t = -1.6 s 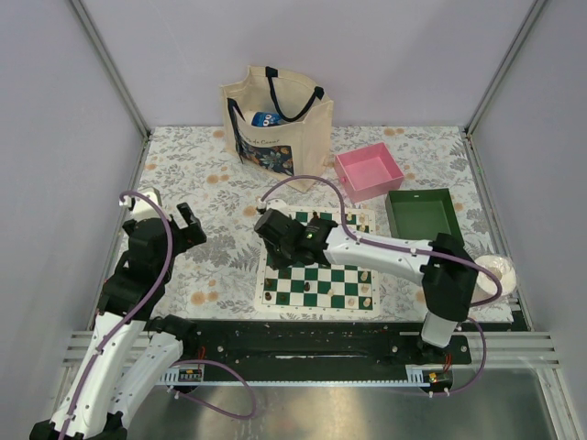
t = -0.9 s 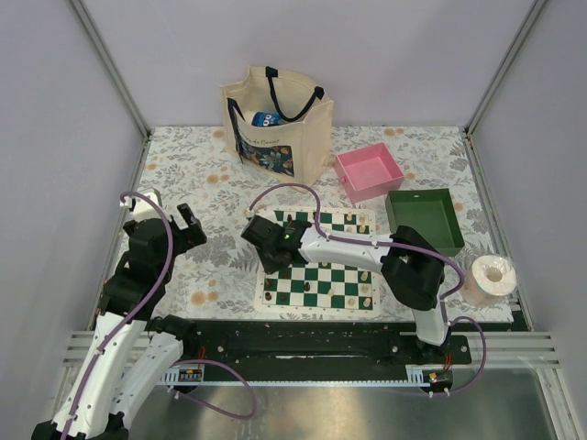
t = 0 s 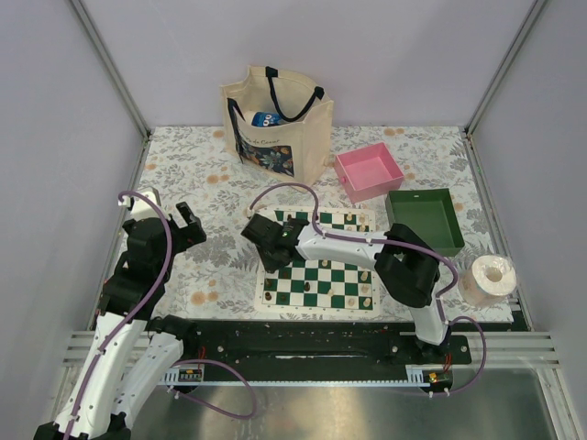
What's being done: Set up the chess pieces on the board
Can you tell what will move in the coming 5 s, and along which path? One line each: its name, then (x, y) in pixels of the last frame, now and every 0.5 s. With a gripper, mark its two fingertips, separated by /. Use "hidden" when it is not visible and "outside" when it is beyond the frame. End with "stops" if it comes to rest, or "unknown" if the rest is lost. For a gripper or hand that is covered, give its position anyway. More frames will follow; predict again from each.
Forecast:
robot's right gripper: (271, 266)/(274, 265) (270, 269)/(273, 267) (269, 268)/(274, 266) (267, 261)/(279, 256) (294, 232)/(307, 230) (302, 242)/(315, 240) (305, 241)/(314, 239) (308, 239)/(312, 238) (287, 240)/(290, 239) (274, 248)/(278, 247) (273, 251)/(276, 249)

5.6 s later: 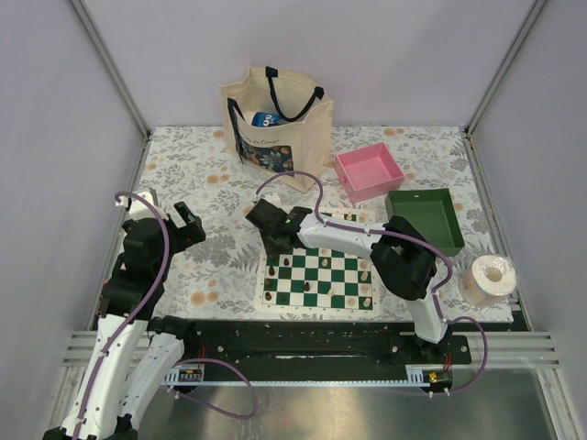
robot's right gripper: (272, 251)/(275, 250) (269, 252)/(275, 250) (270, 252)/(274, 250) (271, 251)/(274, 250) (272, 249)/(275, 248) (272, 250)/(276, 248) (272, 250)/(276, 249) (269, 252)/(278, 248) (269, 235)/(289, 229) (293, 221)/(310, 218) (306, 213)/(323, 212)

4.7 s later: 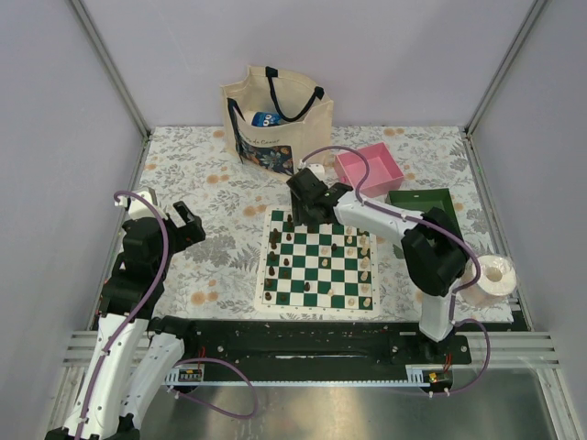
dark chess rook: hidden (316, 216) (316, 216) (316, 216) (301, 207) (284, 206) (277, 213) stops
robot's right gripper: (299, 220)/(316, 219) (308, 212)/(323, 211) (311, 213)/(322, 212) (313, 212)/(318, 212) (310, 207)/(314, 207) (272, 195)/(276, 194) (275, 210)/(279, 209) stops

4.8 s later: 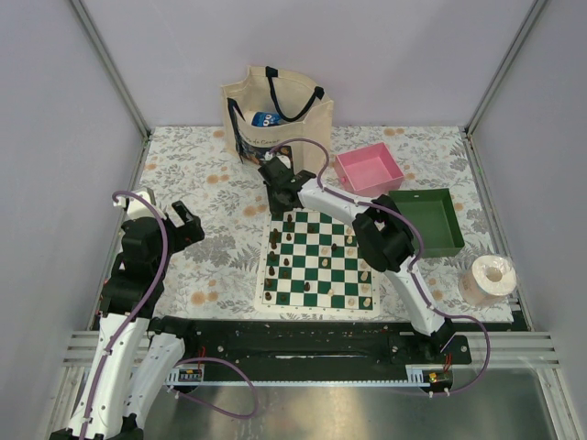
robot's left gripper: (165, 230)/(197, 217) (165, 230)/(197, 217) (161, 231)/(193, 217) (160, 231)/(192, 217) (156, 231)/(187, 215) (156, 232)/(187, 216) (155, 235)/(187, 219) (156, 239)/(187, 223) stops
robot's right gripper: (275, 210)/(279, 210) (272, 211)/(283, 210) (263, 189)/(289, 185) (287, 174)/(314, 177) (294, 174)/(319, 179) (292, 186)/(316, 188) (292, 185)/(312, 186) (305, 205)/(321, 205) (306, 218)/(320, 217) (297, 260)/(312, 256) (298, 275)/(314, 271)

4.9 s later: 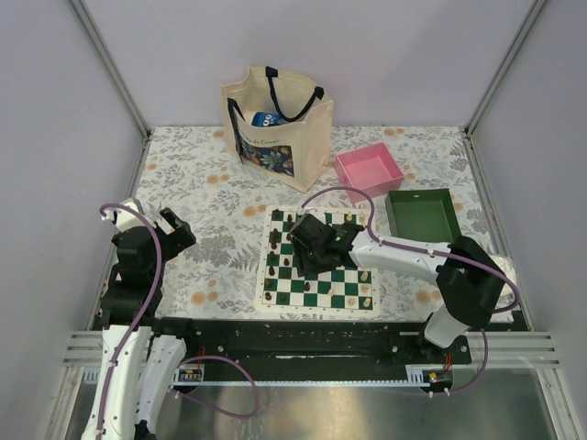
dark chess knight: (307, 286) (307, 286) (307, 286) (307, 286) (303, 279) hidden hidden hidden hidden (276, 223) (276, 223)
robot's right gripper: (299, 272)/(315, 269) (299, 280)/(314, 277) (302, 283)/(313, 281) (305, 284)/(312, 283) (307, 282)/(310, 282) (280, 227)/(283, 226) (280, 217)/(283, 217) (275, 216)/(278, 215) stops

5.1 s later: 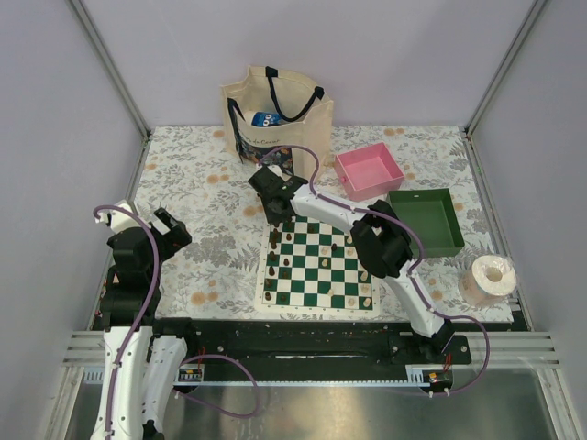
dark chess pawn: (334, 247) (334, 247) (334, 247) (334, 247) (334, 247) (334, 247) (334, 247) (334, 247) (325, 248) (308, 250) (297, 252)
robot's right gripper: (276, 221)/(279, 220) (274, 222)/(280, 220) (271, 210)/(283, 206) (307, 208)/(321, 206) (315, 215)/(329, 214) (332, 232)/(343, 231) (331, 238)/(340, 237) (332, 241)/(340, 241) (333, 244)/(337, 244) (327, 231)/(330, 230) (290, 256)/(294, 255)

